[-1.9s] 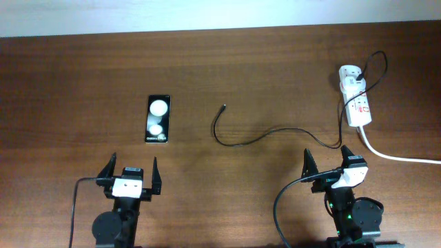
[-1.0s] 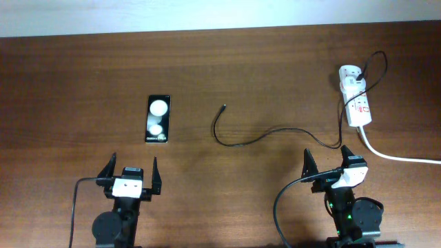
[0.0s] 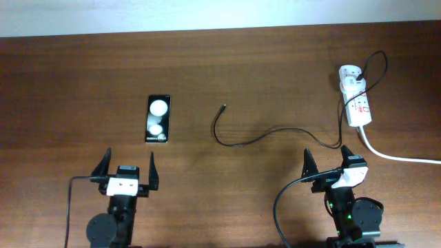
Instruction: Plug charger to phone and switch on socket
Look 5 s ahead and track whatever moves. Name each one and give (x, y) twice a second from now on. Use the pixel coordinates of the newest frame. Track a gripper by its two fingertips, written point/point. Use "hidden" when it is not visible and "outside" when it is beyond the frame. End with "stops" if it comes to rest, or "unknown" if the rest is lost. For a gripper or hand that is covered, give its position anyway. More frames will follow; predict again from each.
robot's left gripper: (111, 150)/(151, 153) (99, 103)/(143, 110) (132, 91)/(165, 97) (139, 116)/(168, 117) (144, 122)/(172, 125) (143, 123)/(172, 121) (146, 123)/(175, 121) (149, 122)/(172, 121) (149, 122)/(172, 121) (149, 124)/(171, 123) (147, 120)/(169, 119)

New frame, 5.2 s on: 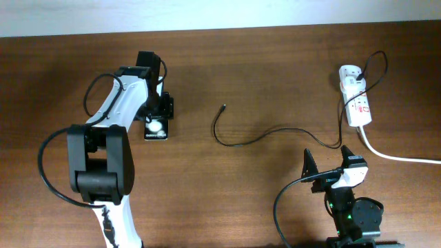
black smartphone: (157, 116) (160, 117) (161, 122) (161, 122) (162, 123) (162, 124) (162, 124) (162, 125) (162, 126) (166, 124) (166, 124)
robot's left gripper: (147, 119)/(168, 118) (149, 119)/(171, 117) (150, 126)/(173, 124) (150, 127)/(173, 125) (149, 127)/(174, 127) (150, 126)/(175, 126) (152, 125)/(174, 125) (152, 128)/(175, 129) (152, 128)/(174, 129) (150, 118)/(173, 119) (157, 122)/(184, 123)

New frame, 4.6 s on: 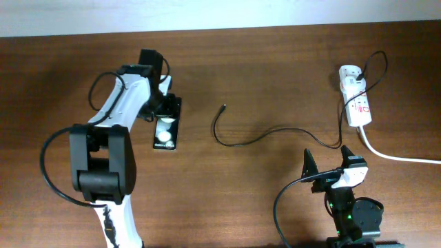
black smartphone: (167, 123) (165, 125) (163, 126) (163, 126) (163, 126) (165, 127) (165, 122) (166, 111) (173, 104) (187, 105) (198, 103)
robot's left gripper: (152, 116)/(177, 117) (155, 123)/(183, 125) (151, 122)/(178, 122) (149, 125)/(177, 125) (152, 127)/(178, 126) (156, 128)/(178, 127) (155, 119)/(177, 119) (154, 115)/(176, 115) (163, 106)/(185, 104) (180, 107)/(200, 102) (187, 107)/(206, 100)

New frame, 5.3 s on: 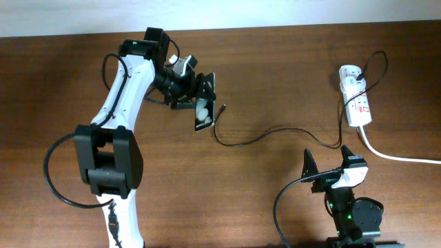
black smartphone: (205, 102) (208, 97) (210, 95) (210, 89) (200, 85) (198, 81) stops
robot's left gripper: (198, 105)/(215, 97) (199, 104)/(212, 86) (203, 103)/(215, 83) (206, 98)/(212, 74) (196, 95)/(200, 69) stops

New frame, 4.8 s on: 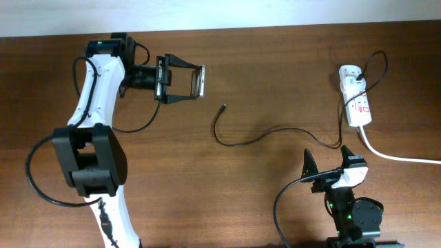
black smartphone: (198, 82) (198, 82) (198, 82) (198, 82) (198, 82) (192, 89) (186, 96) (181, 103) (175, 109) (175, 115) (174, 108)
robot's left gripper: (196, 95)/(198, 68) (196, 95)/(198, 68) (196, 95)/(198, 68) (196, 95)/(198, 68) (196, 95)/(198, 68) (194, 99)/(197, 73) (187, 107)/(193, 82) (176, 113)/(185, 91) (170, 119)/(181, 98) (165, 123)/(179, 105) (162, 114)/(177, 95)

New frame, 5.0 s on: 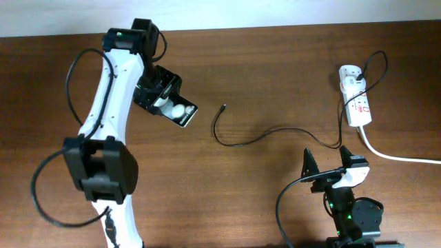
black smartphone: (174, 108) (171, 96) (177, 95) (183, 93) (195, 97) (201, 101) (201, 102) (201, 103) (201, 105) (237, 94) (266, 92)
robot's left gripper: (162, 114)/(177, 95) (159, 103)/(174, 82) (162, 100)/(176, 78) (172, 101)/(185, 79) (185, 104)/(199, 82) (191, 106)/(206, 84) (191, 107)/(206, 85) (191, 107)/(205, 85) (196, 98)/(202, 90) (195, 89)/(207, 81) (197, 85)/(222, 76)
robot's right gripper: (307, 149)/(341, 147) (289, 138)/(316, 129) (268, 118)/(282, 130) (229, 109)/(240, 115) (209, 98)/(222, 104) (202, 100)/(213, 104) (203, 99)/(209, 101) (204, 98)/(206, 98) (204, 101)/(204, 101) (244, 92)/(244, 92) (282, 92)/(282, 92)

